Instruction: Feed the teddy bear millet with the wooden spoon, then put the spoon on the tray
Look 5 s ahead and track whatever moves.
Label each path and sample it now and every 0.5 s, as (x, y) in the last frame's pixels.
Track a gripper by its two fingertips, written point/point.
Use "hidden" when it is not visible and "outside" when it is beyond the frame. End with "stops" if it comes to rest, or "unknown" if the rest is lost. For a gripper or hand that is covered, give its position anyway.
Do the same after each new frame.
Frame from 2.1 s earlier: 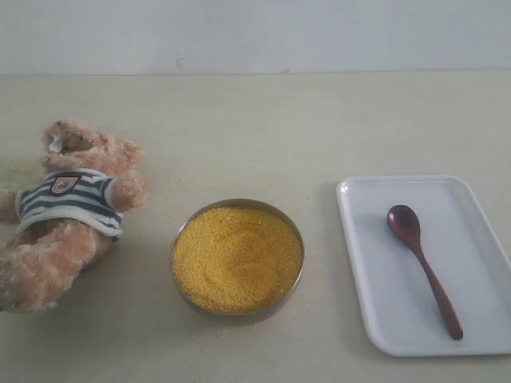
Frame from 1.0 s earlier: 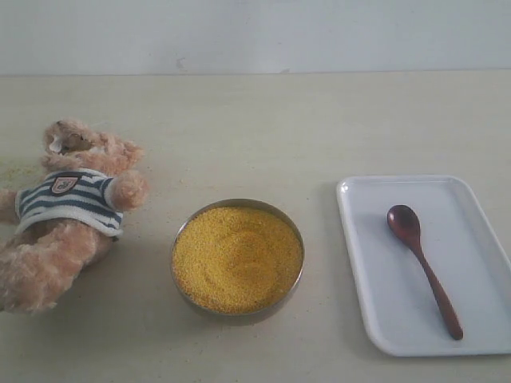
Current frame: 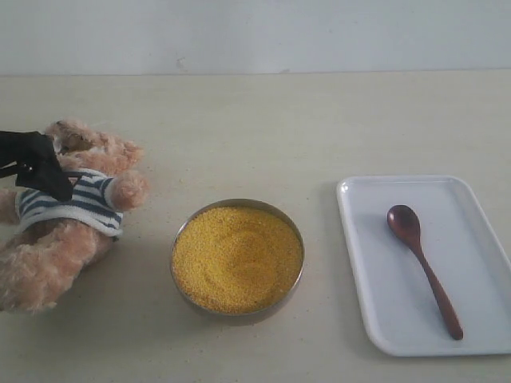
teddy bear in striped shirt: (65, 212) (66, 214) (66, 206) (67, 175) (78, 212) (70, 213) (61, 213) (56, 216) (55, 219) (54, 216) (56, 214)
dark wooden spoon: (424, 270) (424, 270) (424, 270) (424, 270) (424, 270) (424, 270) (424, 270) (424, 270) (424, 270) (429, 240) (312, 241)
left gripper: (68, 200)/(19, 187) (86, 228)/(30, 218) (95, 243)/(35, 232) (71, 221)/(22, 195) (48, 264)/(15, 212) (40, 265)/(10, 214) (32, 267)/(6, 216) (28, 269)/(3, 219) stops
right gripper: outside outside outside outside outside outside (464, 188)/(499, 187) (447, 221)/(483, 218) (418, 275)/(456, 269) (423, 251)/(442, 245) (312, 252)/(325, 245)

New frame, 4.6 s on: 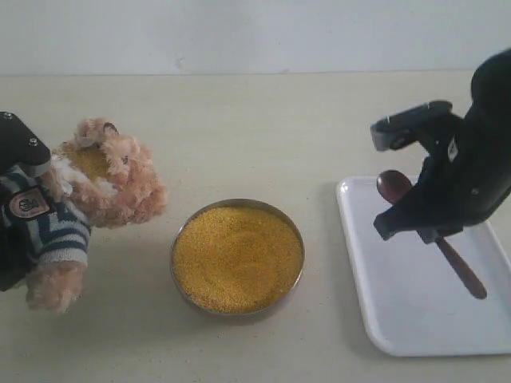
dark wooden spoon: (430, 232) (283, 243) hidden hidden hidden hidden (293, 251) (227, 216) (151, 193) (108, 185) (90, 177)
left gripper: (26, 268)/(2, 219) (28, 267)/(4, 217) (30, 266)/(4, 216) (32, 264)/(5, 215) (34, 263)/(5, 214) (34, 263)/(5, 214) (34, 263)/(5, 214) (35, 263)/(6, 214) (38, 263)/(7, 213) stops
right gripper: (426, 243)/(440, 236) (284, 255)/(296, 247) (233, 264)/(244, 255) (242, 271)/(252, 262) (254, 274)/(264, 264) (271, 270)/(280, 259) (289, 266)/(297, 254) (228, 232)/(239, 220) (148, 207)/(161, 196) (101, 196)/(117, 187) (83, 187)/(100, 180)

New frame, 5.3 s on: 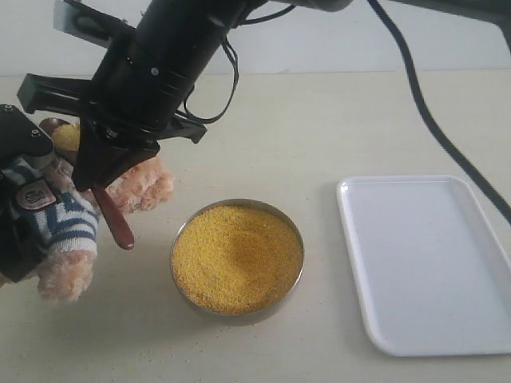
teddy bear in striped shirt: (61, 208) (61, 208) (61, 208) (61, 208) (61, 206) (62, 205) (62, 204) (62, 204) (62, 198) (70, 204) (77, 209)
dark wooden spoon: (88, 180) (81, 162) (79, 171) (100, 124) (247, 179) (394, 233) (425, 255) (415, 264) (408, 266) stops
left gripper: (40, 262)/(7, 213) (40, 260)/(7, 212) (40, 260)/(7, 212) (42, 259)/(8, 211) (55, 255)/(13, 219) (69, 251)/(18, 226) (72, 251)/(19, 227) (72, 251)/(19, 227) (77, 240)/(22, 221) (92, 240)/(37, 225) (106, 240)/(44, 228)
right gripper: (80, 190)/(96, 184) (70, 168)/(88, 165) (67, 174)/(85, 176) (89, 128)/(107, 132) (238, 185)/(255, 185) (388, 242)/(404, 238) (421, 265)/(436, 261) (416, 268)/(450, 261) (434, 231)/(472, 223) outside outside

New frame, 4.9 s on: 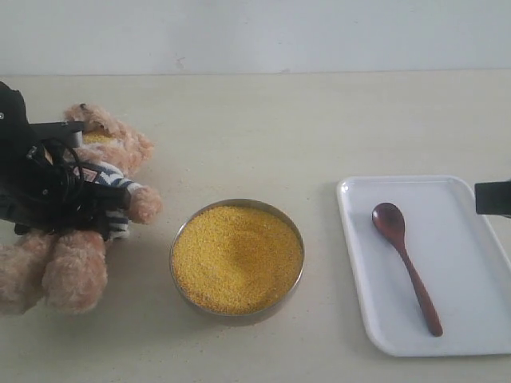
teddy bear in striped shirt: (77, 209) (78, 206) (78, 205) (65, 203) stops
left gripper: (104, 239)/(48, 228) (117, 240)/(29, 226) (109, 202)/(27, 206) (34, 132)/(0, 128) outside outside outside outside outside outside outside

